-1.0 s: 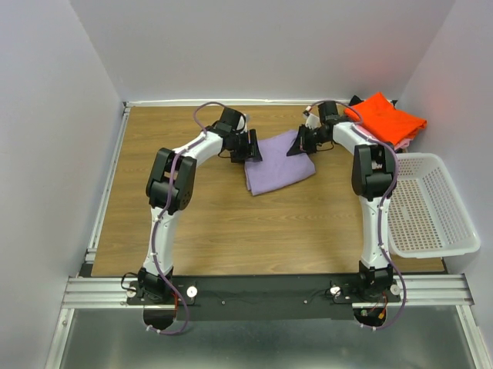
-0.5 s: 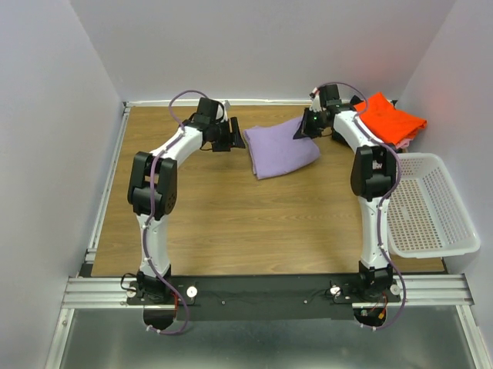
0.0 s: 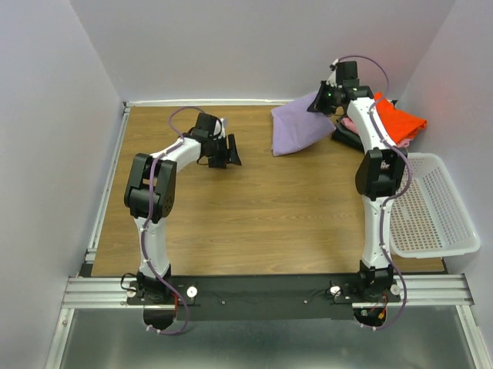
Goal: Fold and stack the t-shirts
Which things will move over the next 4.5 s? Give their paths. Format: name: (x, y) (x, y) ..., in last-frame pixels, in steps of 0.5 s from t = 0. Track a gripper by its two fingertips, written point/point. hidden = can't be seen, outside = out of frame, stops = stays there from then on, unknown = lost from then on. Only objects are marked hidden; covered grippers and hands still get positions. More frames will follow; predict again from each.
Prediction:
purple folded t-shirt: (300, 125) (330, 102) (354, 94) (374, 85) (380, 95) (378, 112) (384, 119) stops
robot's left gripper: (226, 166)/(240, 164) (223, 167)/(236, 164) (223, 167)/(237, 165) (223, 168)/(236, 165) (223, 168)/(236, 165) (222, 167)/(235, 165) (217, 156)/(231, 154) (206, 133)/(222, 129) (186, 123)/(203, 115) (182, 122)/(199, 115)
robot's right gripper: (310, 111)/(310, 111) (331, 91)/(331, 91) (362, 81)/(362, 81) (382, 71)/(382, 71) (391, 79)/(391, 79) (393, 104)/(396, 107) (397, 112)/(415, 126) (385, 101)/(409, 114) (292, 136)/(316, 136) (287, 141)/(310, 142)

